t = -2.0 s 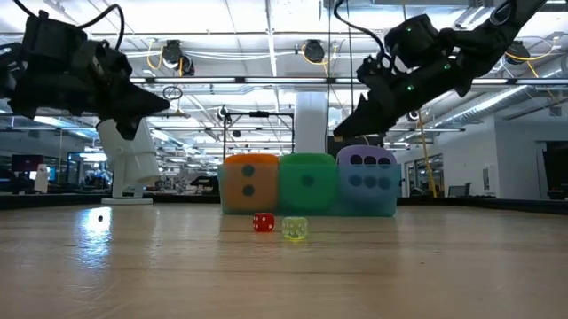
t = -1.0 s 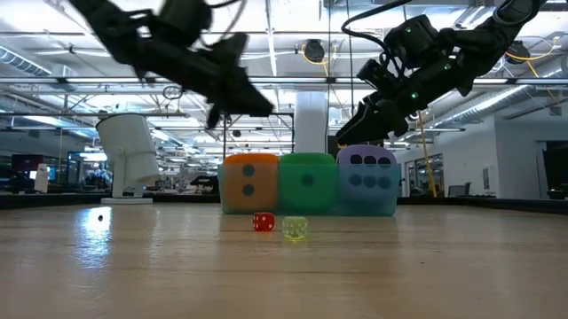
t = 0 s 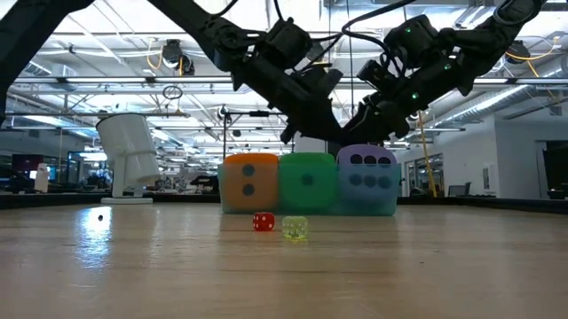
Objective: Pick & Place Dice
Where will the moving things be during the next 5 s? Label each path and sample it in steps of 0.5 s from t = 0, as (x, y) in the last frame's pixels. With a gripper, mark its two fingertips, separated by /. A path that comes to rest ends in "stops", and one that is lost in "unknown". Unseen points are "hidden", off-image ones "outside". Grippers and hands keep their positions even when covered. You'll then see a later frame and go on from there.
robot's left gripper: (344, 138)/(345, 138) (324, 123)/(324, 123) (241, 92)/(241, 92) (194, 89)/(194, 89) (184, 95)/(184, 94) (185, 90)/(185, 89) (185, 92)/(184, 91) (182, 98)/(182, 97) (184, 87)/(184, 86) stops
robot's right gripper: (338, 139)/(338, 132) (345, 131)/(346, 130) (390, 82)/(387, 97) (400, 51)/(393, 71) (420, 74)/(410, 95) (381, 69)/(375, 84) (288, 125)/(294, 136) (294, 162)/(294, 175) (281, 192)/(290, 196) (268, 228)/(278, 227) (284, 248)/(291, 243)

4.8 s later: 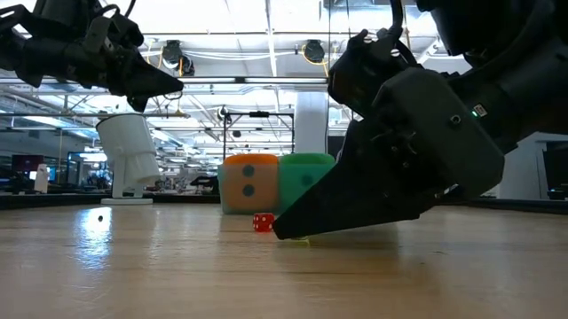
robot's left gripper: (182, 85)/(181, 84) (182, 86)/(181, 84) (185, 82)/(185, 81) (189, 60)/(188, 58) (186, 80)/(186, 79) (188, 77)/(187, 76) (186, 85)/(186, 84) (195, 95)/(195, 95) (268, 95)/(268, 95) (314, 115)/(314, 115) (246, 85)/(246, 85)
robot's right gripper: (278, 242)/(287, 238) (300, 235)/(300, 232) (300, 39)/(300, 42) (355, 47)/(356, 50) (359, 118)/(360, 120) (342, 149)/(343, 149) (338, 145)/(341, 146) (340, 149)/(342, 149) (340, 133)/(339, 136) (344, 131)/(344, 136) (375, 82)/(375, 92)

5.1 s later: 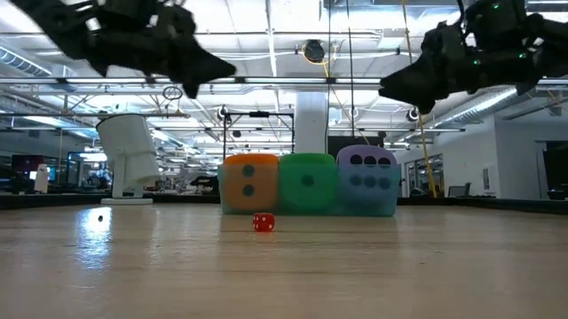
small red die: (264, 222) (264, 222) (264, 222) (264, 222) (264, 222) (264, 222) (264, 222) (264, 222) (250, 223) (289, 220) (367, 219)
robot's left gripper: (236, 72)/(236, 72) (209, 78)/(209, 78) (207, 77)/(207, 77) (207, 82)/(207, 81) stops
robot's right gripper: (380, 77)/(380, 86) (394, 66)/(392, 70) (374, 57)/(373, 58) (284, 115)/(284, 115) (227, 158)/(227, 158) (230, 168)/(230, 168) (238, 175)/(238, 175) (224, 146)/(224, 146) (217, 210)/(217, 210) (266, 237)/(266, 237) (340, 230)/(340, 230)

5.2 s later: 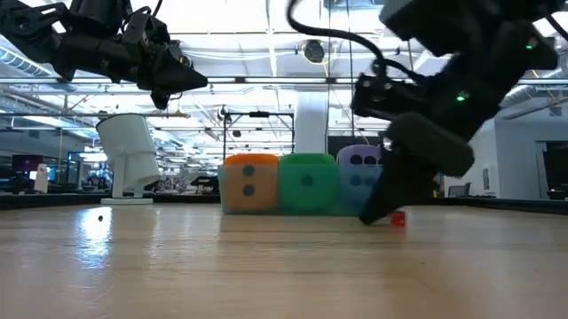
small red die: (397, 219) (510, 217) (517, 217) (517, 217) (517, 217) (517, 217) hidden hidden hidden hidden hidden
robot's left gripper: (206, 82)/(206, 80) (206, 81)/(206, 80) (205, 89)/(205, 88) (207, 85)/(206, 84) (202, 100)/(202, 99) (201, 101)/(201, 100) (201, 101)/(201, 100) (201, 101)/(201, 100) (204, 93)/(204, 92) (206, 87)/(206, 86) (202, 98)/(202, 97)
robot's right gripper: (367, 225)/(367, 225) (416, 187)/(416, 187) (427, 129)/(425, 132) (485, 129)/(474, 142) (502, 177)/(493, 182) (529, 212)/(511, 212) (521, 228)/(512, 225) (511, 218)/(508, 218) (414, 107)/(413, 110) (362, 128)/(363, 130) (345, 152)/(347, 154)

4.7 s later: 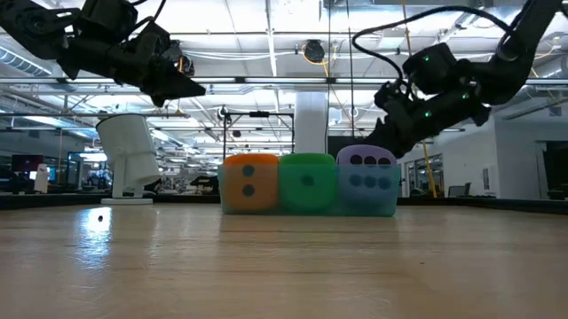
robot's left gripper: (205, 91)/(205, 90) (202, 98)/(202, 97) (201, 102)/(201, 101) (248, 93)/(248, 93) (316, 121)/(316, 121) (348, 123)/(348, 123) (340, 131)/(340, 131) (319, 90)/(319, 90) (240, 52)/(240, 52) (195, 48)/(195, 48) (187, 54)/(187, 54)
robot's right gripper: (351, 150)/(352, 152) (344, 149)/(349, 151) (344, 146)/(346, 149) (341, 135)/(340, 138) (342, 136)/(341, 142) (341, 134)/(340, 141) (336, 117)/(336, 126) (342, 101)/(342, 113) (380, 77)/(380, 80) (404, 74)/(404, 74) (421, 80)/(421, 80)

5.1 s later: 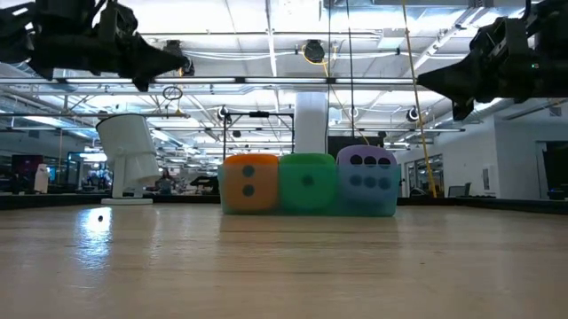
robot's left gripper: (184, 59)/(184, 59) (162, 70)/(162, 70) (156, 114)/(156, 114) (158, 119)/(157, 118) stops
robot's right gripper: (421, 79)/(421, 79) (424, 92)/(424, 92) stops

